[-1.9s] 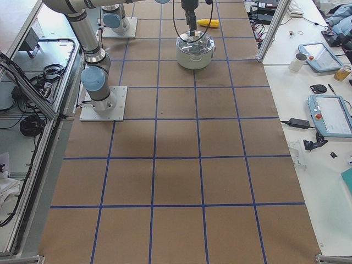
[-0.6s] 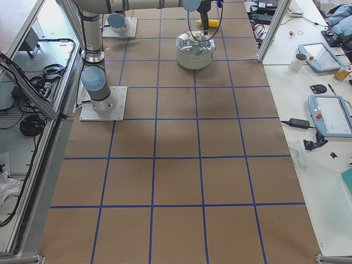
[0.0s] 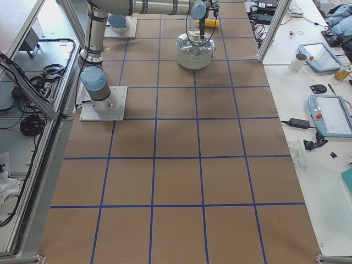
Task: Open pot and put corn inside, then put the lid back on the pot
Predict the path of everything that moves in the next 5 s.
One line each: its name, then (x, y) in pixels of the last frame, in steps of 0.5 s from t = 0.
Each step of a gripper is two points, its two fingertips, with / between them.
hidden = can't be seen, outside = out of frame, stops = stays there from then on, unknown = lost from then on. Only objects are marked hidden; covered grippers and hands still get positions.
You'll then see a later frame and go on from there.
glass pot lid: (195, 43) (195, 43) (195, 42) (196, 44) (196, 47) (197, 51) (197, 54) (196, 55) stops
yellow corn cob: (208, 23) (208, 23) (208, 23) (208, 23) hidden hidden hidden hidden (197, 37) (197, 41) (195, 45)
left gripper: (202, 39)/(201, 35) (200, 39)/(200, 36) (199, 40)/(198, 37) (198, 41)/(198, 38) (199, 45)/(199, 42) (201, 48)/(201, 45) (202, 51)/(202, 48) stops
right gripper: outside outside outside (206, 24)/(207, 21) (205, 22)/(206, 19) (204, 20)/(205, 18) (203, 22)/(204, 19) (201, 30)/(201, 27) (198, 37)/(199, 34) stops

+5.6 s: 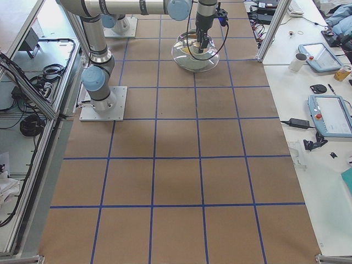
glass pot lid: (195, 55) (196, 45) (196, 35) (195, 38) (195, 40) stops
left gripper: (201, 52)/(201, 49) (200, 43)/(200, 40) (199, 34)/(199, 31) (198, 36)/(198, 33) (198, 38)/(198, 35) (198, 39)/(198, 36) (198, 39)/(198, 37) (198, 40)/(198, 37) (199, 40)/(199, 37) (200, 41)/(199, 37) (205, 39)/(205, 35)

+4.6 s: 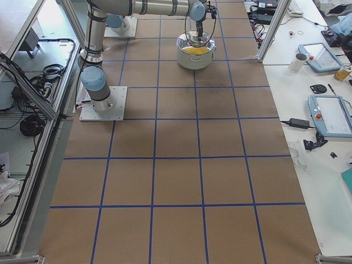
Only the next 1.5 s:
left gripper: (200, 41)/(199, 37) (207, 38)/(206, 34) (206, 35)/(205, 31) (200, 34)/(199, 30)

